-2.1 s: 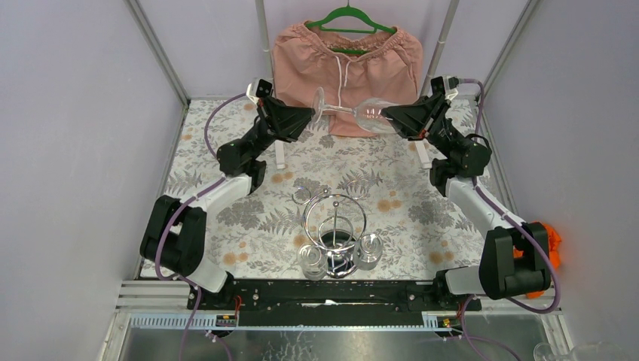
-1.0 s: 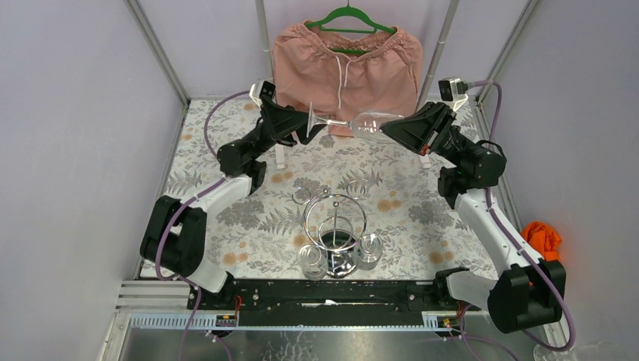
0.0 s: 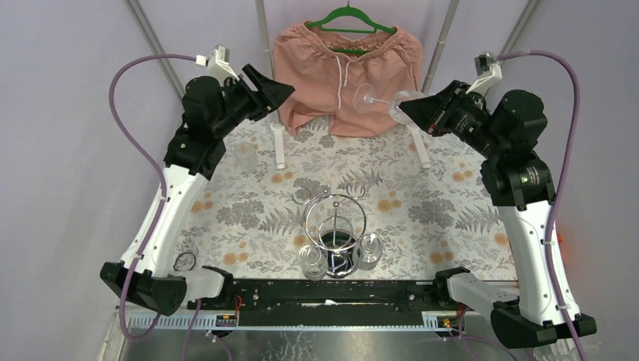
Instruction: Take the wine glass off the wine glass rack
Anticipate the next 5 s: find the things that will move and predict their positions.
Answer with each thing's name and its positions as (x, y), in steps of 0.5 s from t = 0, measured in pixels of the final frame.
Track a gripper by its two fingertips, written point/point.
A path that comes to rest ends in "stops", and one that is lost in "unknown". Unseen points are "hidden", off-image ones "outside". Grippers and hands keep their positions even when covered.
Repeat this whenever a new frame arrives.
clear wine glass: (391, 105) (404, 120) (413, 120) (414, 130) (409, 141) (406, 143) (402, 146) stops
robot's left gripper: (279, 94)/(291, 86) (248, 121)/(265, 113) (243, 129)/(261, 120) (242, 129)/(262, 121) (245, 131)/(265, 122) (246, 131)/(266, 123) (249, 133)/(269, 124) (251, 134)/(271, 126) stops
robot's right gripper: (402, 103)/(404, 104) (407, 115)/(410, 116) (415, 109)/(418, 110) (408, 115)/(411, 116) (400, 137)/(402, 137) (395, 135)/(398, 135) (394, 138)/(396, 139) (394, 139)/(396, 140) (393, 140)/(397, 140) (392, 138)/(400, 138) (392, 126)/(401, 126)

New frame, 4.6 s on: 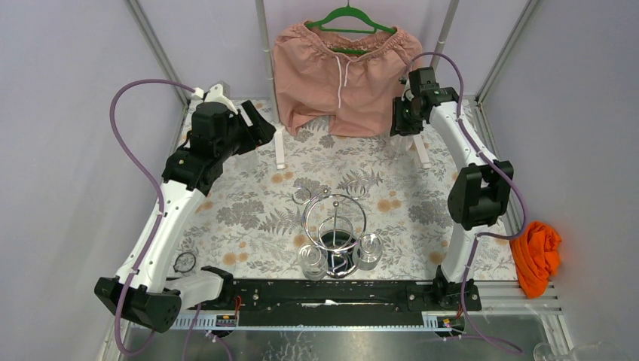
chrome wine glass rack: (334, 231) (334, 231) (334, 231) (334, 231) (334, 231) (333, 231) (332, 231) (332, 230) (332, 223) (332, 206) (332, 187)
clear wine glass: (368, 251) (368, 251) (368, 251) (368, 251) (368, 251) (368, 250) (367, 249) (366, 248) (364, 246) (363, 228) (363, 206)
clear wine glass: (313, 262) (313, 262) (313, 262) (313, 262) (313, 263) (313, 263) (313, 263) (313, 262) (309, 251) (310, 234) (311, 213)
robot's right gripper: (391, 134)/(400, 135) (394, 120)/(403, 120) (370, 151)/(380, 148) (357, 178)/(366, 173) (337, 204)/(346, 196) (333, 206)/(343, 198) (323, 210)/(334, 200) (327, 202)/(330, 200) (329, 193)/(333, 191) (335, 173)/(339, 171) (331, 155)/(335, 153)

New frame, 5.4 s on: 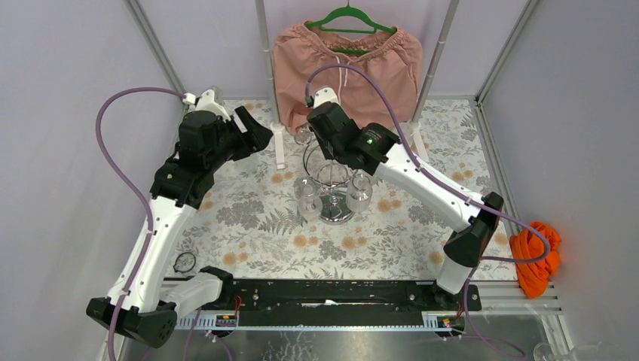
robot's left gripper: (250, 139)/(270, 131) (251, 141)/(272, 133) (252, 142)/(272, 134) (253, 142)/(273, 134) (255, 141)/(275, 133) (260, 140)/(278, 132) stops
robot's right gripper: (330, 142)/(334, 140) (329, 132)/(332, 130) (322, 127)/(334, 122) (342, 129)/(361, 125) (383, 147)/(402, 148) (412, 121)/(426, 129) (412, 132)/(416, 141) (394, 146)/(397, 154) (377, 162)/(381, 168) (364, 171)/(368, 175) (361, 172)/(364, 175)

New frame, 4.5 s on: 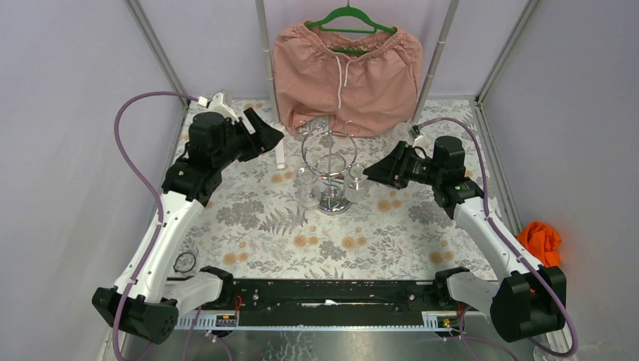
clear wine glass: (356, 182) (356, 182) (356, 182) (357, 183) (357, 183) (360, 184) (362, 185) (362, 186) (364, 188) (368, 190) (374, 190)
robot's right gripper: (364, 171)/(368, 175) (361, 172)/(363, 175) (360, 173)/(362, 174) (363, 174)/(364, 175) (364, 173)/(365, 176) (366, 175)/(366, 176) (368, 177)/(368, 177) (369, 176)/(369, 176) (371, 179)/(371, 179) (374, 185)/(374, 185) (381, 183)/(381, 183)

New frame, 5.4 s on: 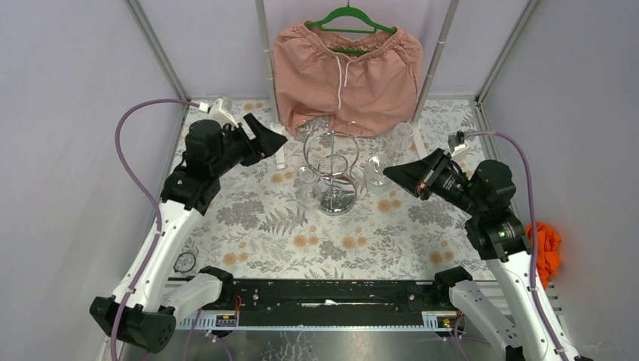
clear wine glass: (377, 174) (372, 138) (366, 118) (337, 115) (316, 118) (300, 123) (279, 133) (271, 135) (271, 137) (264, 128) (251, 107)
robot's left gripper: (269, 145)/(286, 137) (280, 128)/(290, 127) (293, 121)/(288, 126) (296, 123)/(286, 129) (297, 122)/(287, 127) (290, 125)/(278, 133) (282, 131)/(271, 140) (271, 140)/(268, 144) (271, 142)/(268, 145) (269, 137)/(268, 140) (255, 105)/(257, 106)
robot's right gripper: (385, 169)/(385, 169) (381, 134)/(381, 135) (380, 116)/(379, 116) (353, 108)/(353, 108) (331, 115)/(331, 115) (320, 120)/(320, 121) (308, 133)/(307, 133) (302, 134)/(302, 134) (304, 134)/(298, 137) (305, 137)/(297, 141) (313, 148)/(310, 149)

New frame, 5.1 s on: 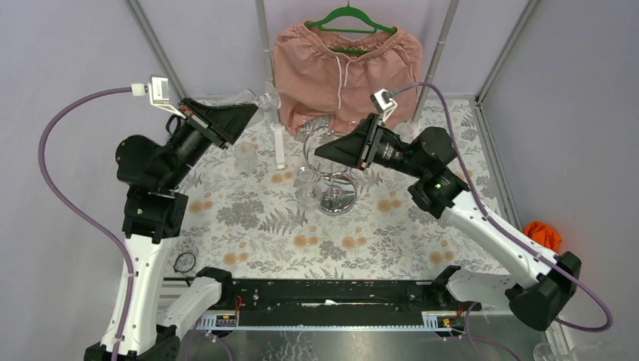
clear wine glass: (249, 104) (240, 118) (231, 133) (231, 145) (232, 159) (232, 174) (233, 187) (235, 196) (237, 200) (238, 203) (239, 206)
robot's left gripper: (253, 103)/(255, 103) (245, 111)/(249, 110) (243, 122)/(246, 120) (240, 135)/(244, 133) (241, 147)/(245, 145) (239, 164)/(244, 163) (240, 180)/(245, 179) (241, 188)/(245, 187) (247, 189)/(251, 189) (250, 195)/(254, 194) (247, 199)/(251, 198)
robot's right gripper: (316, 148)/(316, 149) (347, 142)/(359, 138) (390, 133)/(412, 132) (431, 130)/(456, 134) (435, 131)/(462, 136) (432, 131)/(460, 135) (430, 132)/(459, 137) (426, 134)/(456, 138) (427, 135)/(458, 140) stops

